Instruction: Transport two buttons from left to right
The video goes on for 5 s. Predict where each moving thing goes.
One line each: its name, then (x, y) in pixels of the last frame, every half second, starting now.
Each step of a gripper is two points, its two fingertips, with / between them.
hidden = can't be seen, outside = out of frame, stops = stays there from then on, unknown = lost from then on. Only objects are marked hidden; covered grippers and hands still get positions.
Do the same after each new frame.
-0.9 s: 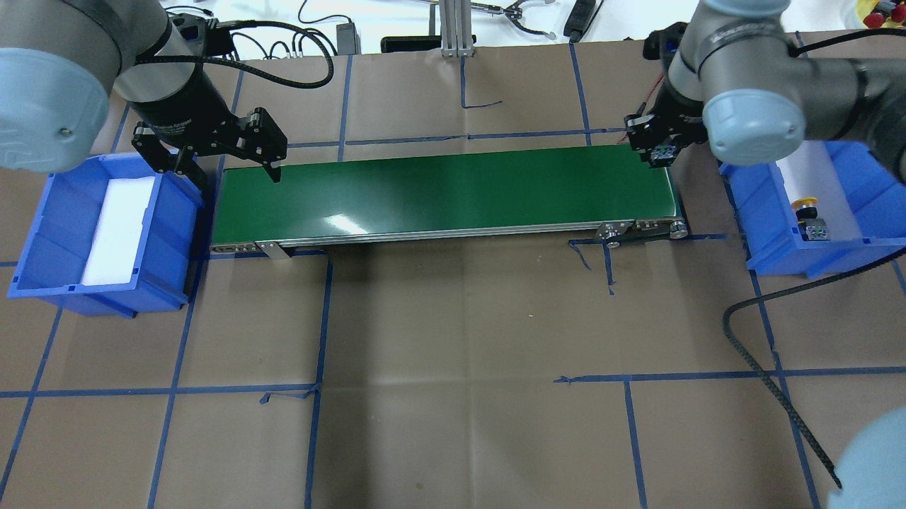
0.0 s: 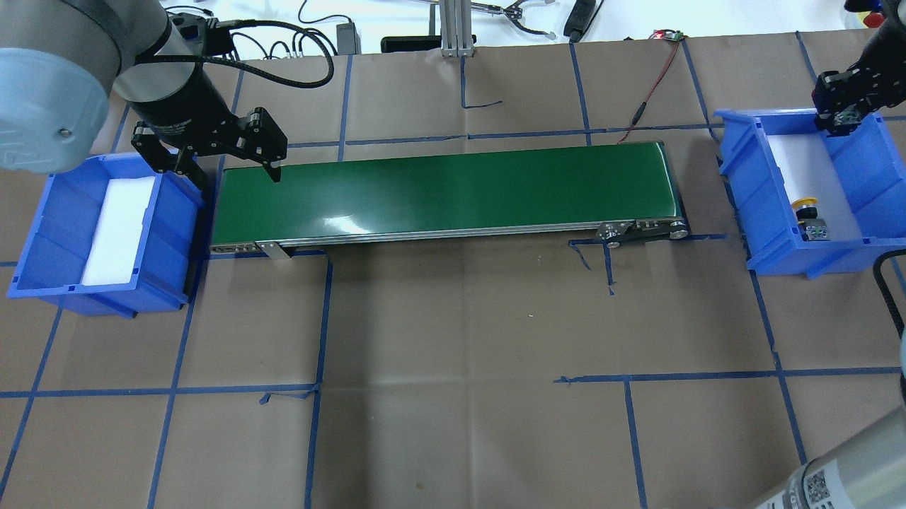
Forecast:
red-capped push button: (838, 123) (820, 137) (803, 152) (787, 164) (782, 159) stops
robot's right gripper: (821, 125)/(848, 123) (795, 145)/(819, 143) (778, 169)/(800, 168) (766, 164)/(797, 163) (775, 138)/(827, 137) (797, 102)/(856, 98) (691, 58)/(752, 47) (564, 95)/(631, 94) (570, 141)/(641, 139) (590, 147)/(662, 146) (591, 144)/(664, 143)

